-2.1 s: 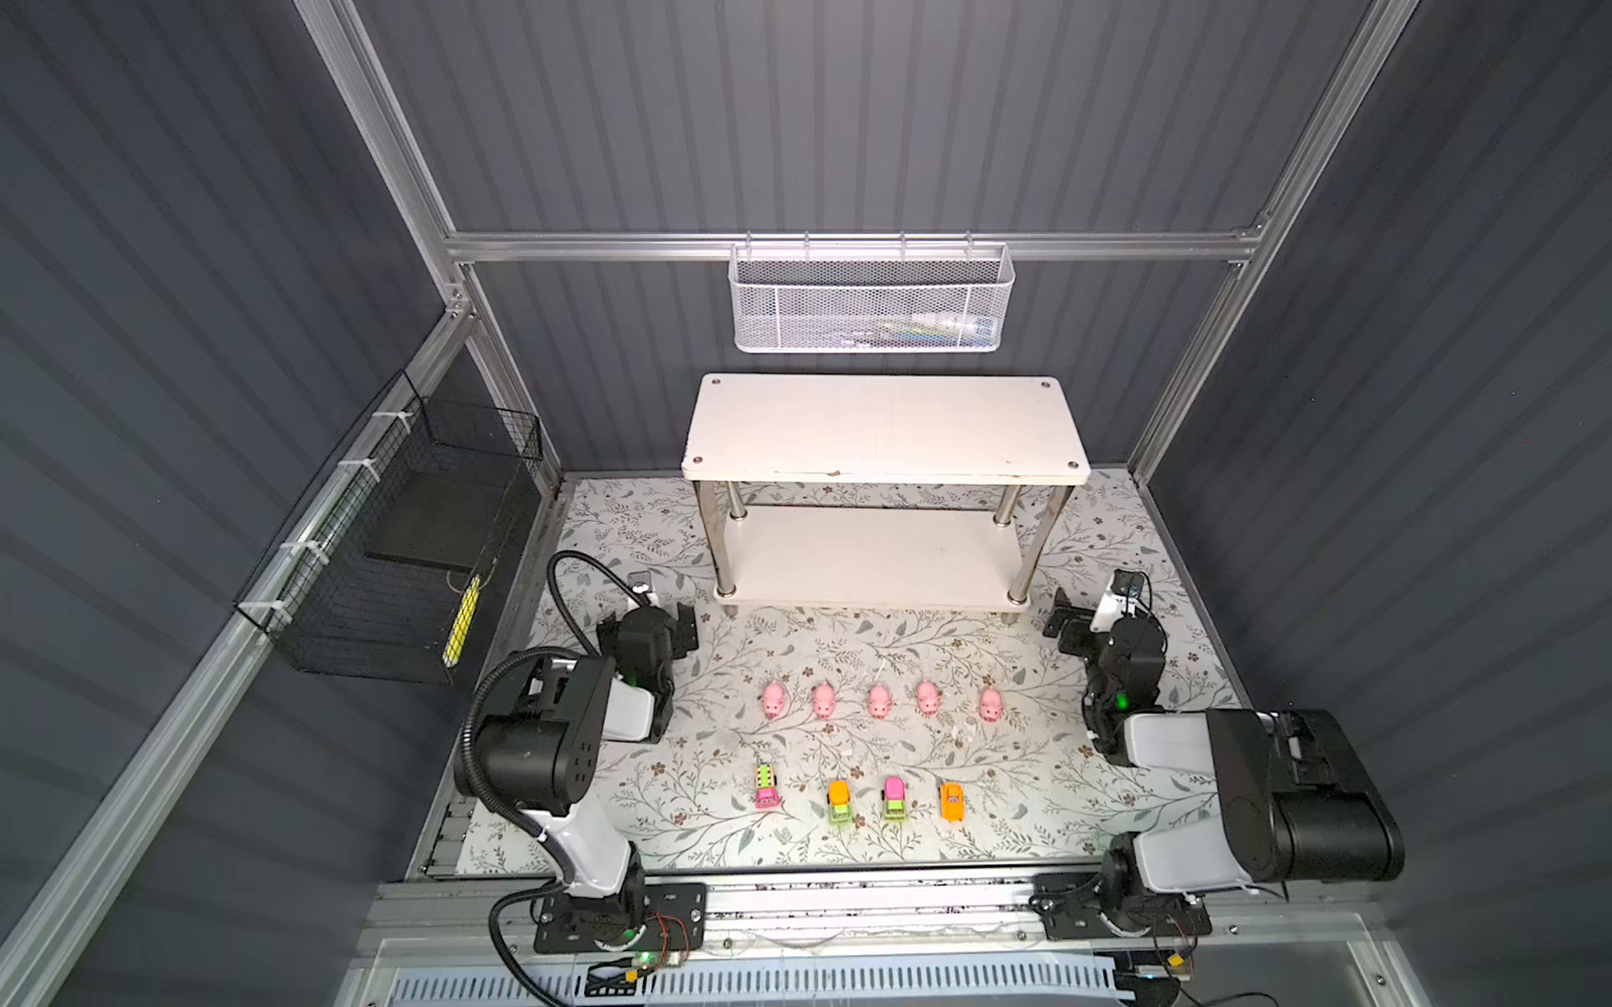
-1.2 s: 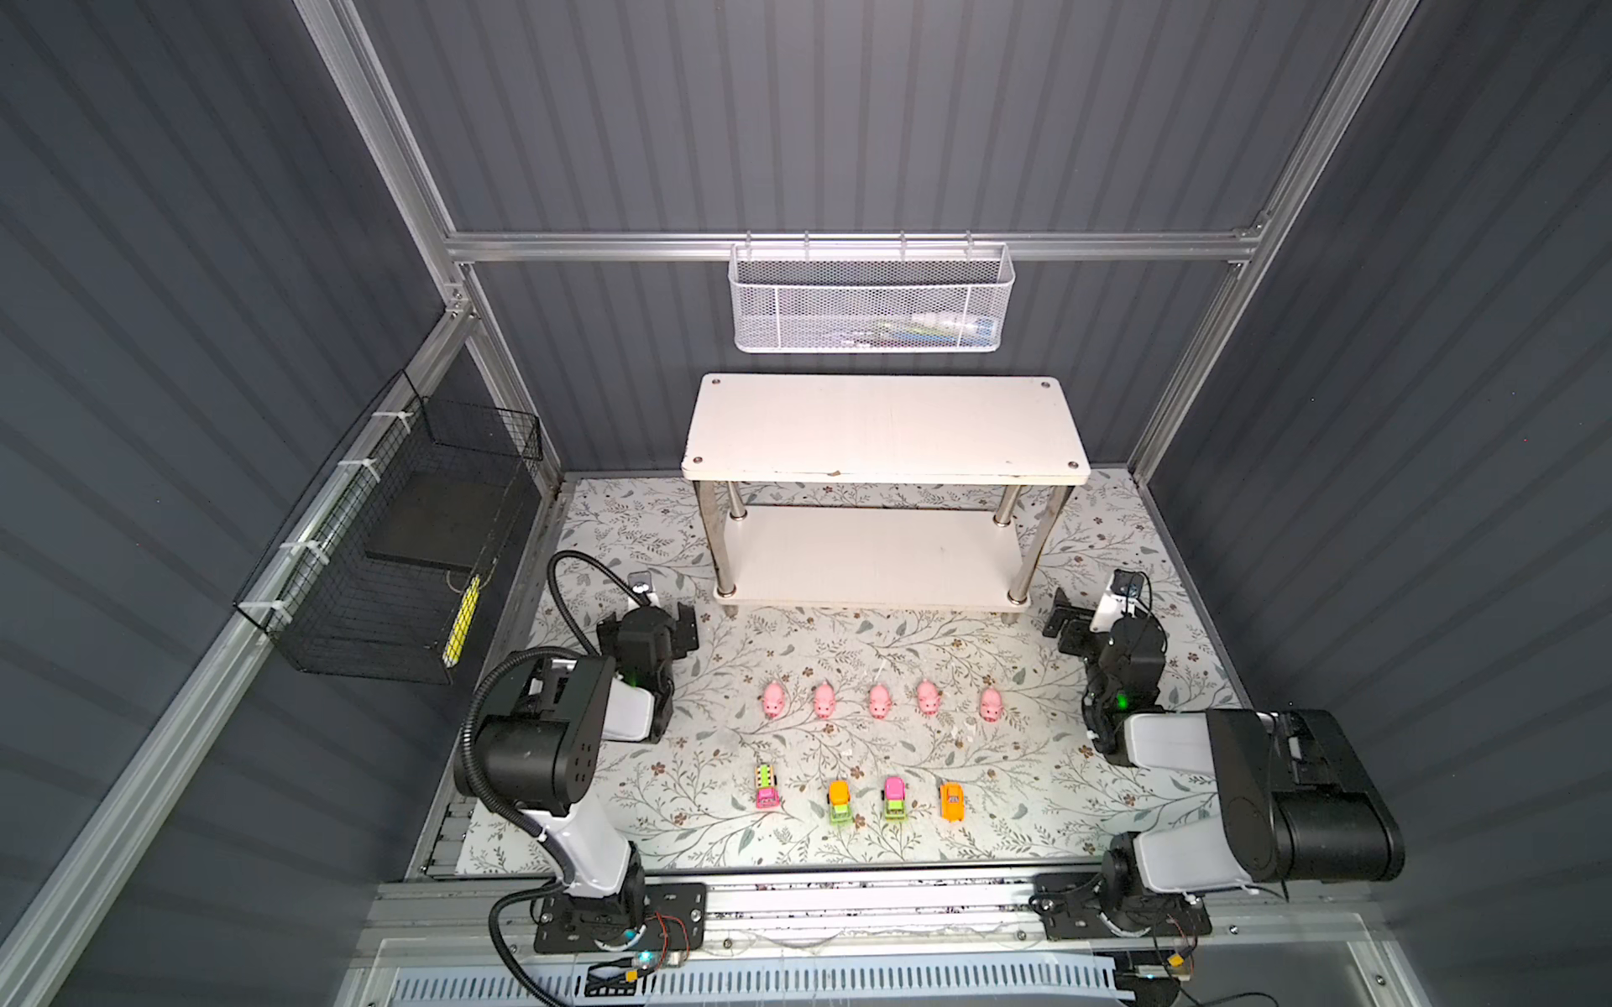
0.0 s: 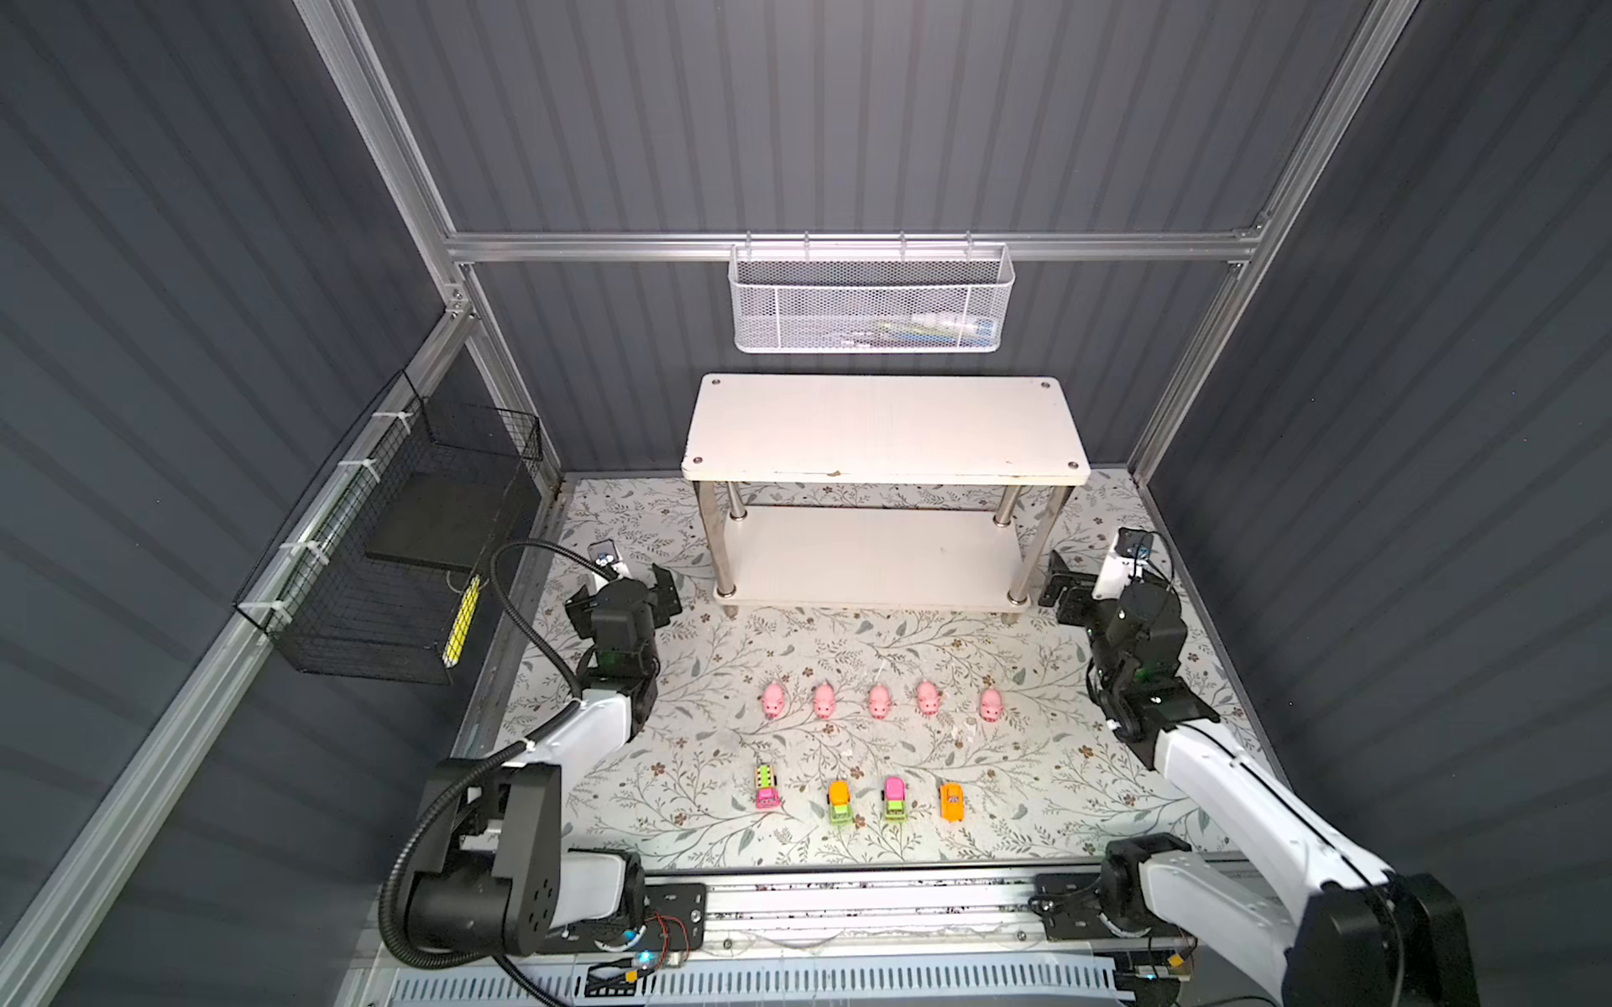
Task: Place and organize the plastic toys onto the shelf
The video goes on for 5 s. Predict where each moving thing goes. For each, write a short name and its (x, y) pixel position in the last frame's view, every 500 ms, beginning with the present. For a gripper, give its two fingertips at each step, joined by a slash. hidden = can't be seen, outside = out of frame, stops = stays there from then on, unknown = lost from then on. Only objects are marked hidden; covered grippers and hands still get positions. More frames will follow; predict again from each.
robot's left gripper: (588, 587)/(652, 568) (588, 595)/(650, 570) (596, 605)/(657, 579) (600, 609)/(660, 583) stops
robot's right gripper: (1053, 554)/(1122, 562) (979, 645)/(1044, 649) (950, 735)/(1015, 738) (933, 787)/(988, 783) (930, 801)/(971, 798) (928, 805)/(964, 804) (931, 807)/(968, 807) (938, 811)/(965, 811) (944, 807)/(964, 807) (955, 687)/(974, 688) (962, 623)/(980, 623)

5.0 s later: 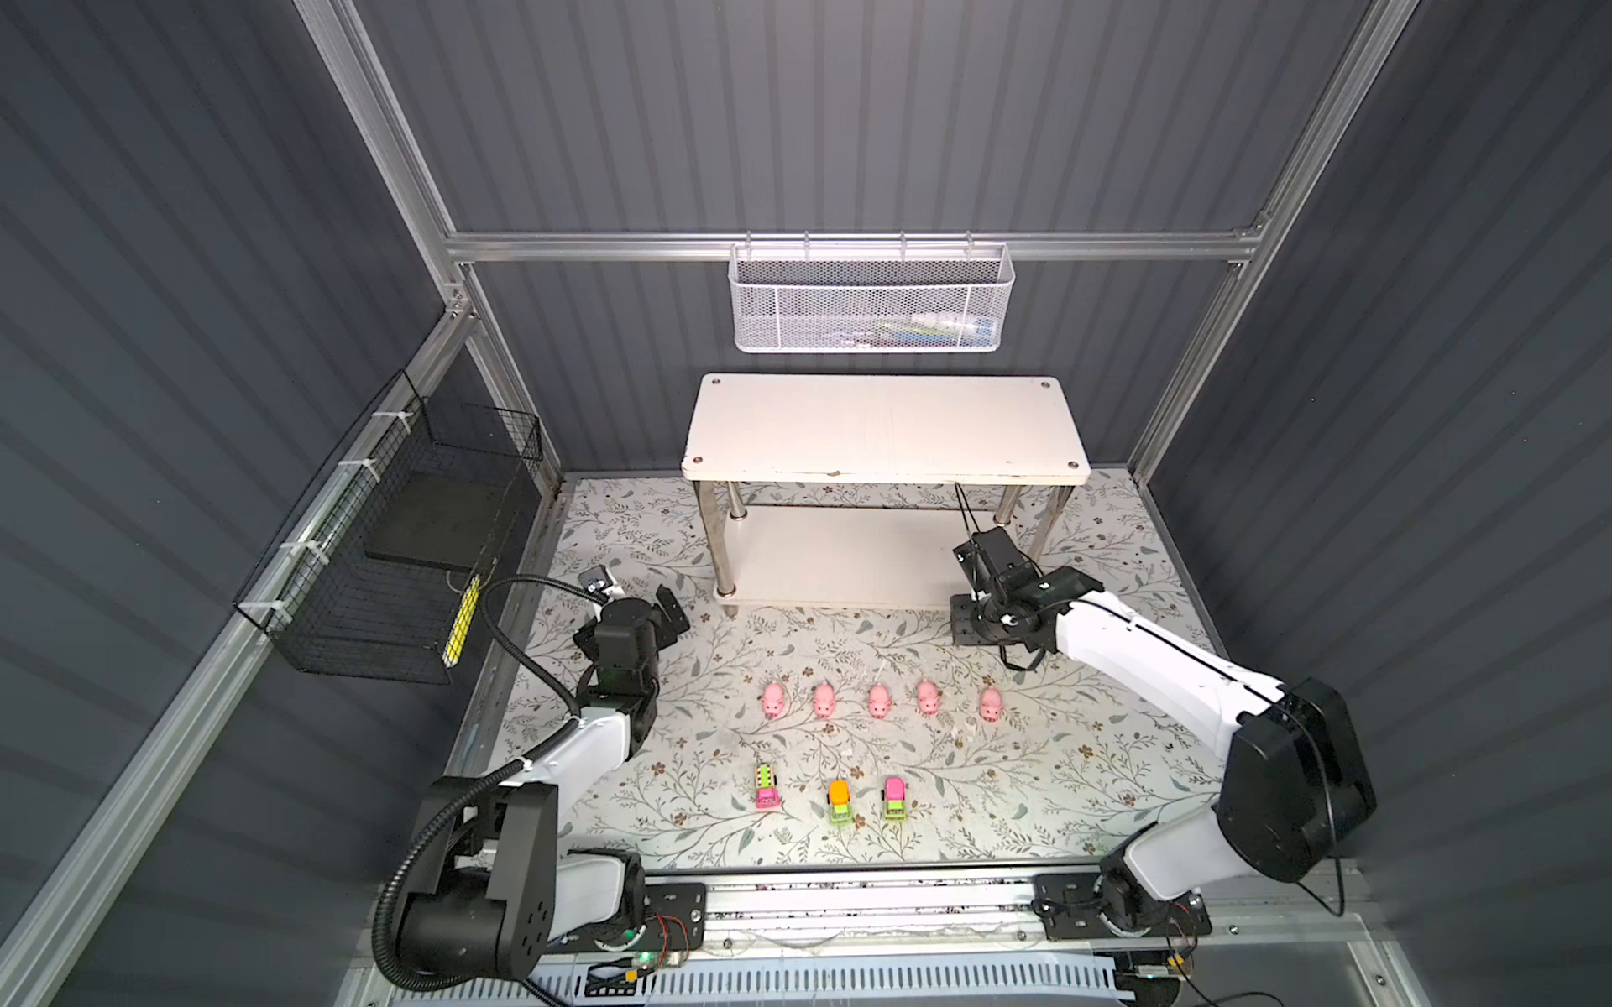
robot's right gripper: (962, 623)/(980, 623) (966, 591)/(983, 591) (961, 587)/(978, 587) (957, 582)/(974, 582) (955, 576)/(976, 576) (951, 578)/(983, 579) (953, 586)/(989, 587) (913, 654)/(954, 647) (901, 736)/(947, 727) (880, 789)/(924, 773) (877, 802)/(919, 789)

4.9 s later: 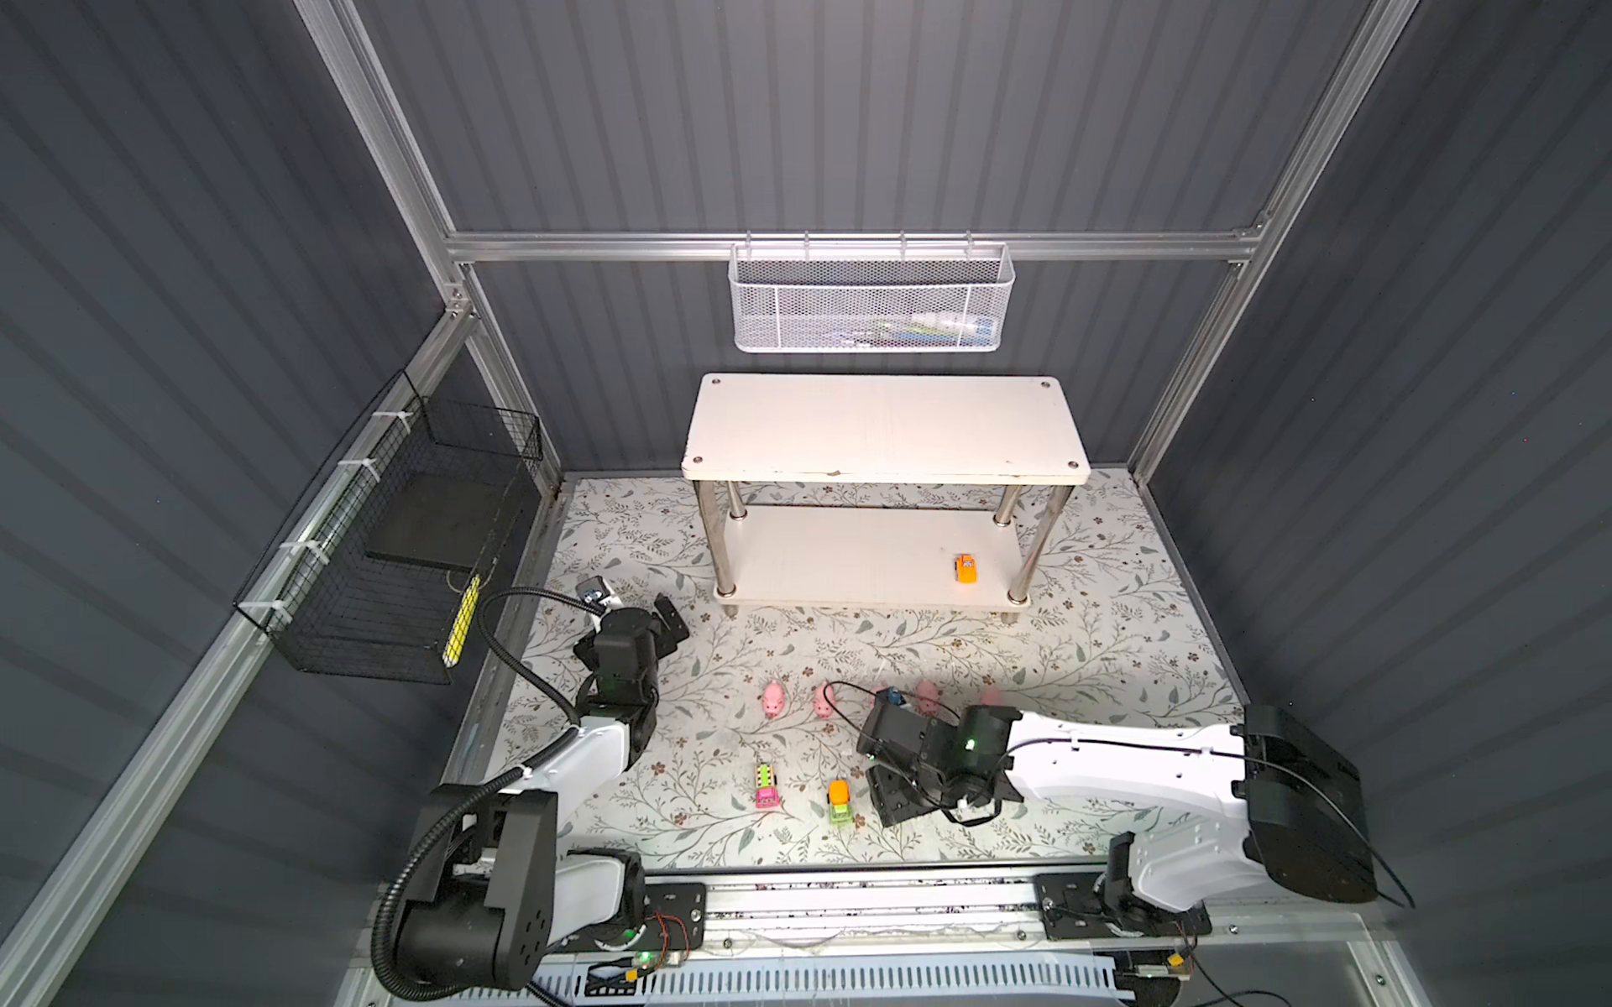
robot's right gripper: (874, 801)/(917, 786) (875, 809)/(912, 796) (875, 806)/(906, 795) (890, 802)/(912, 794) (893, 790)/(921, 779) (889, 794)/(920, 783) (892, 802)/(919, 792) (897, 800)/(917, 793) (899, 709)/(921, 705) (916, 631)/(936, 629) (911, 580)/(930, 579)

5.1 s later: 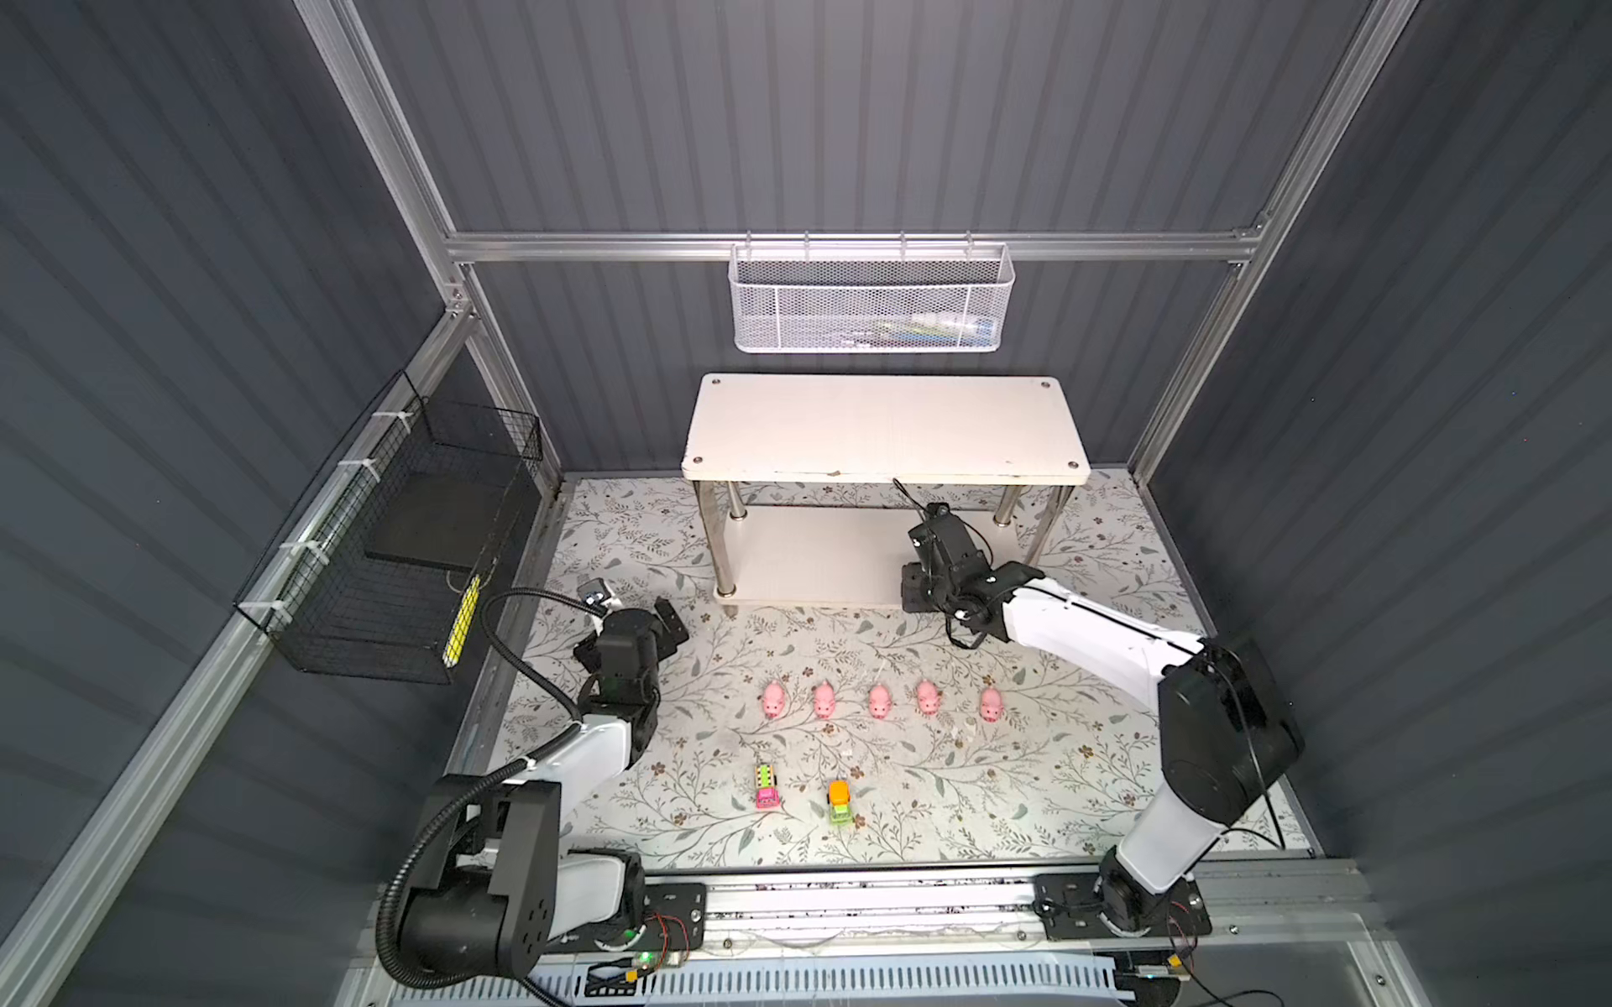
robot's left gripper: (604, 630)/(661, 601) (604, 630)/(661, 601) (604, 630)/(661, 601) (604, 630)/(661, 601) (604, 630)/(661, 601) (603, 630)/(661, 601) (603, 630)/(661, 601) (611, 625)/(669, 598) (648, 635)/(707, 612) (717, 704)/(782, 698) (723, 756)/(791, 748)
robot's right gripper: (910, 580)/(929, 580) (912, 577)/(931, 577) (908, 570)/(926, 571) (907, 566)/(926, 567) (903, 567)/(928, 567) (903, 566)/(934, 567) (903, 587)/(937, 587) (884, 653)/(919, 646) (899, 683)/(938, 673) (962, 633)/(1005, 635) (958, 652)/(1001, 654)

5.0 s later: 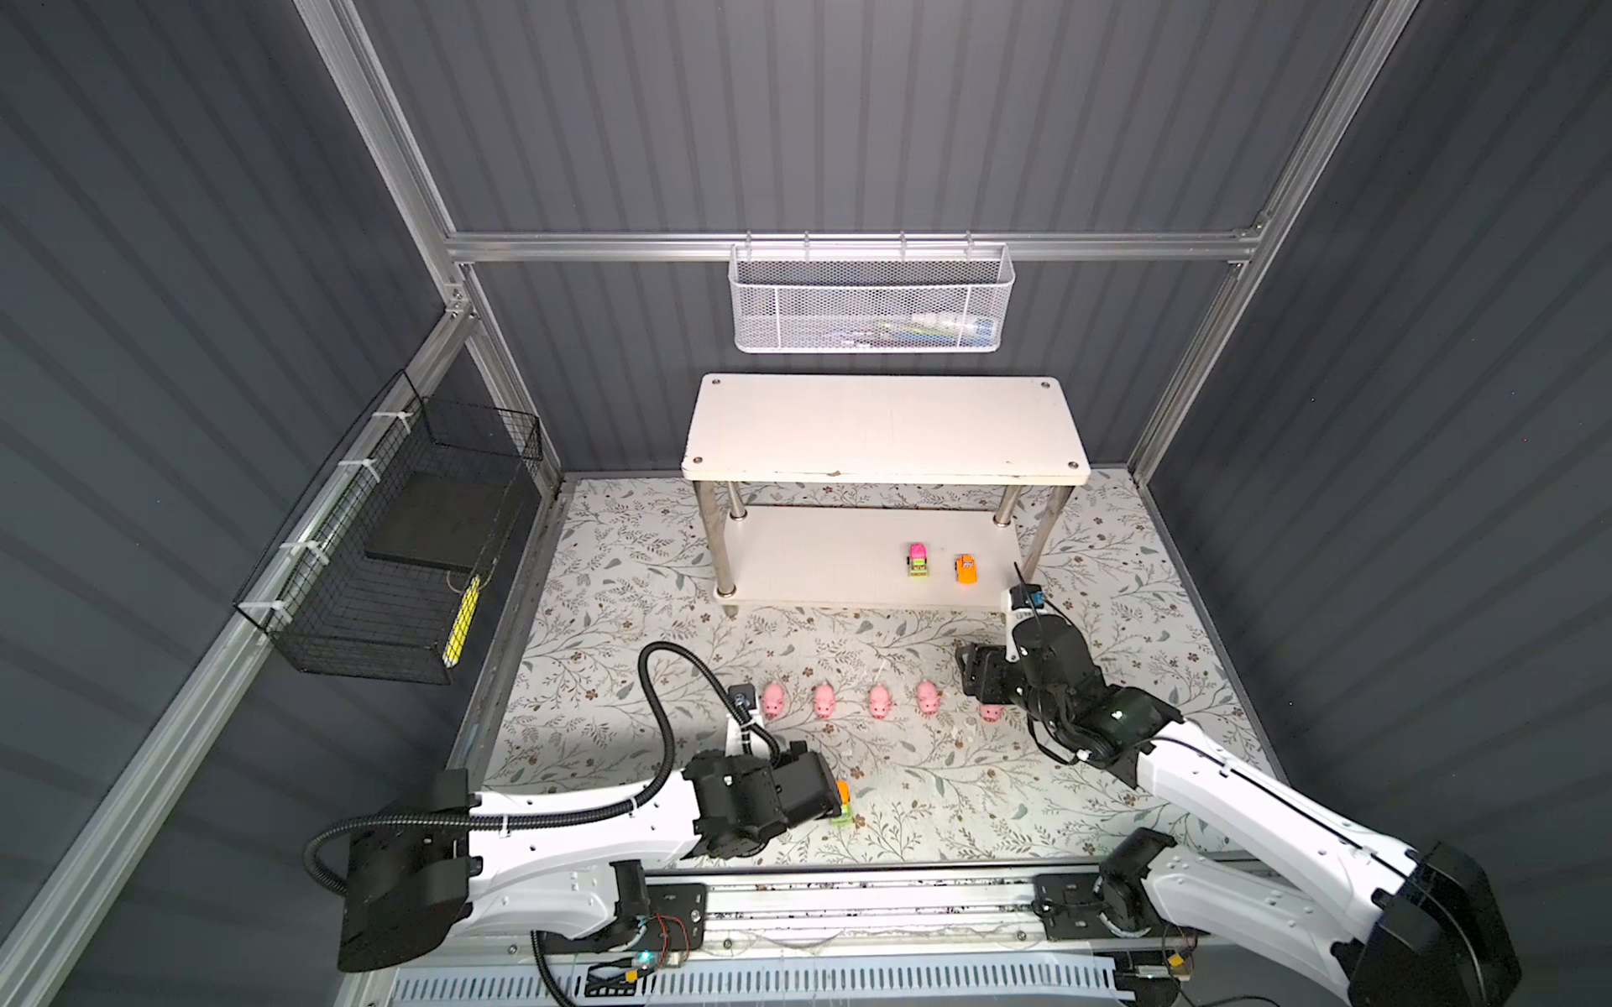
robot's left gripper: (723, 756)/(791, 748) (730, 781)/(788, 775) (742, 787)/(788, 782) (750, 792)/(781, 787) (754, 791)/(774, 788) (762, 773)/(782, 771) (777, 706)/(798, 705) (817, 636)/(836, 638) (843, 586)/(861, 588) (849, 562)/(865, 564) (848, 554)/(865, 556)
robot's right gripper: (958, 653)/(1001, 654) (952, 657)/(993, 659) (952, 659)/(992, 661) (949, 664)/(989, 667) (948, 662)/(987, 665) (948, 663)/(987, 666) (954, 654)/(994, 657) (985, 640)/(1027, 645) (997, 639)/(1040, 646) stops

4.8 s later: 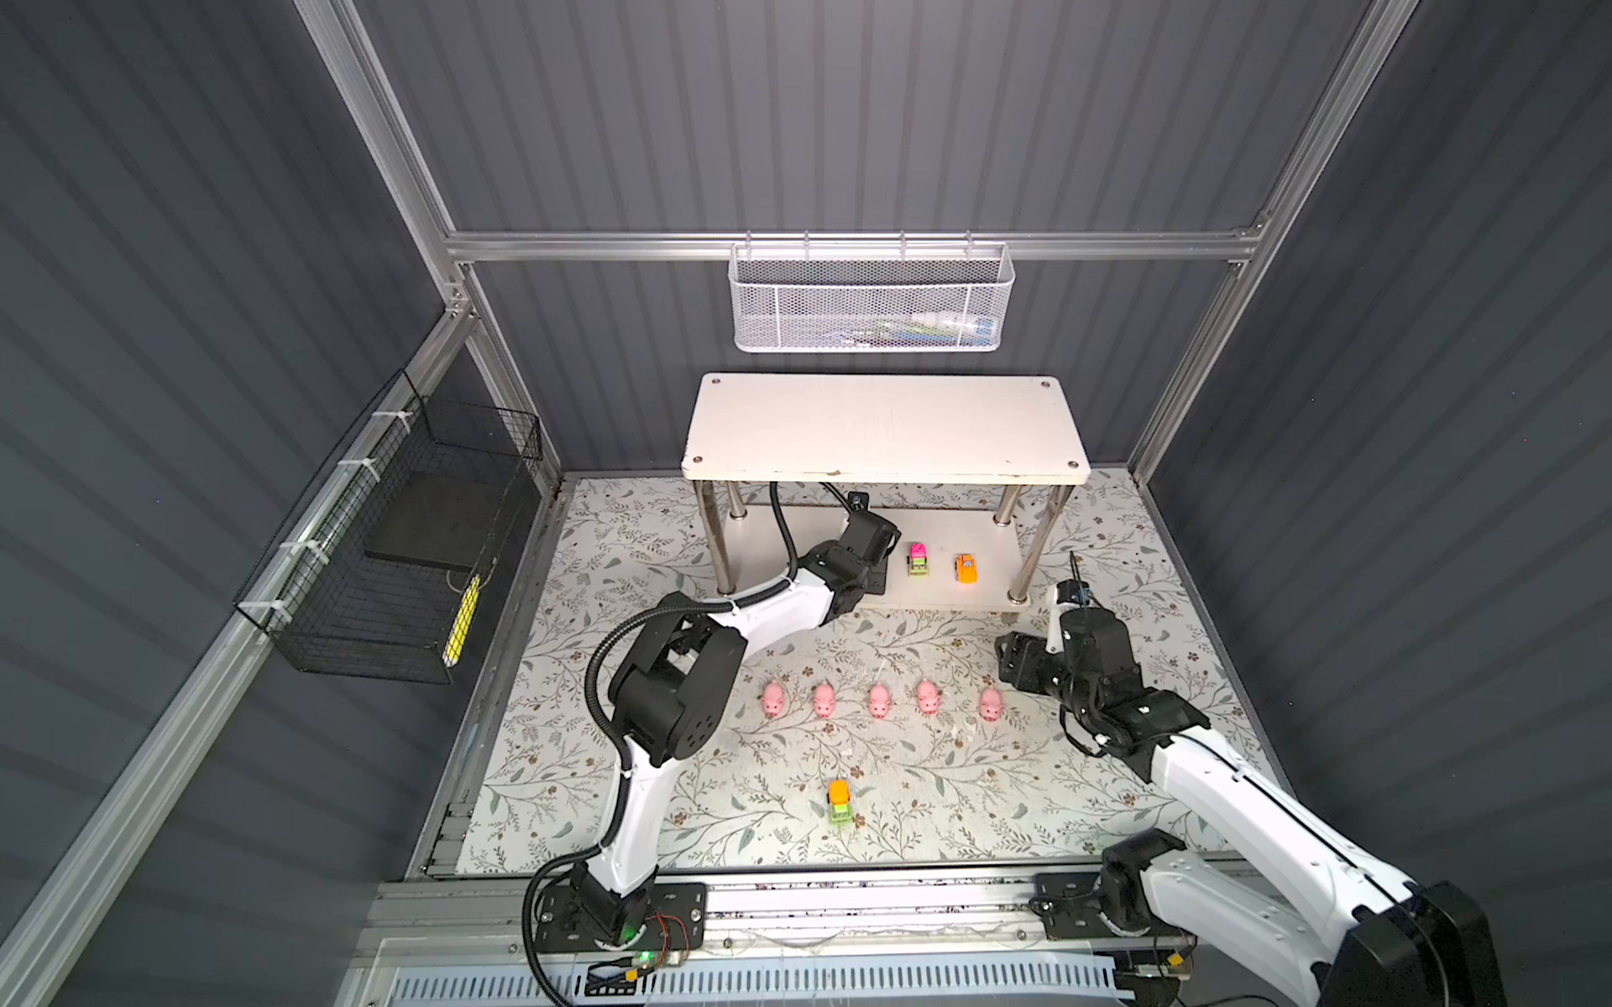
robot's left gripper: (849, 557)/(866, 558) (848, 553)/(865, 555) (845, 554)/(870, 556) (834, 548)/(872, 551) (827, 564)/(869, 566) (825, 646)/(871, 650) (815, 728)/(864, 736) (819, 776)/(863, 784) (823, 790)/(855, 794) (826, 790)/(847, 794) (827, 763)/(849, 771)

